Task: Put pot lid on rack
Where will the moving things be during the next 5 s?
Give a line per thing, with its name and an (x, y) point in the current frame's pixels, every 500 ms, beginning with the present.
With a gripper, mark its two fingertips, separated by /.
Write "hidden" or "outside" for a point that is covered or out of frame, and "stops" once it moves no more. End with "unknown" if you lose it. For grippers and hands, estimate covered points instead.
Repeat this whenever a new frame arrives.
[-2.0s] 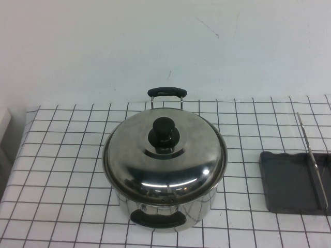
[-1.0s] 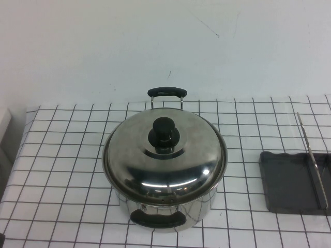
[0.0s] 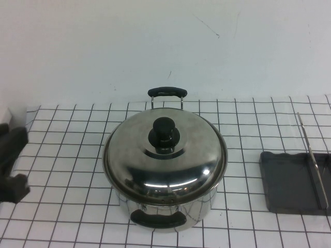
steel pot lid with black knob: (164, 154) (164, 154) (164, 154) (186, 132) (207, 109) (229, 86) (234, 100) (240, 114) (245, 128) (245, 127) (254, 117)
robot's left gripper: (10, 125)/(21, 127) (138, 114)/(174, 133) (165, 114)/(196, 129) (168, 121)/(189, 129) (184, 59)/(203, 68) (200, 34)/(218, 39) (213, 64)/(228, 66) (219, 85)/(231, 85) stops
robot's right gripper: outside outside outside outside outside outside outside outside outside (272, 89)/(279, 101) (245, 76)/(249, 87)

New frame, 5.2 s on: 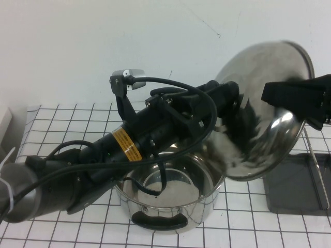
steel pot lid with black knob: (260, 111) (285, 106) (311, 102) (321, 115) (321, 139) (321, 143) stops
robot's left gripper: (221, 88)/(233, 87) (220, 89)/(239, 89) (212, 95)/(215, 96) (207, 127)/(207, 127) (209, 135)/(209, 135) (190, 134)/(190, 134) (93, 129)/(94, 129) (71, 158)/(71, 158) stops
robot's right gripper: (239, 81)/(241, 85) (244, 79)/(246, 79) (294, 83)/(298, 81) (283, 105)/(286, 104) (282, 110)/(295, 105) outside outside outside outside outside outside

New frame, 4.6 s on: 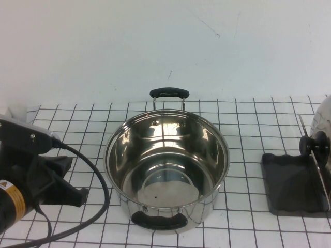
robot's left gripper: (71, 159)/(71, 159) (72, 159)/(72, 159) (76, 168)/(76, 168) (84, 200)/(84, 200) (92, 228)/(92, 228) (65, 207)/(65, 207) (33, 140)/(33, 140) outside outside outside outside

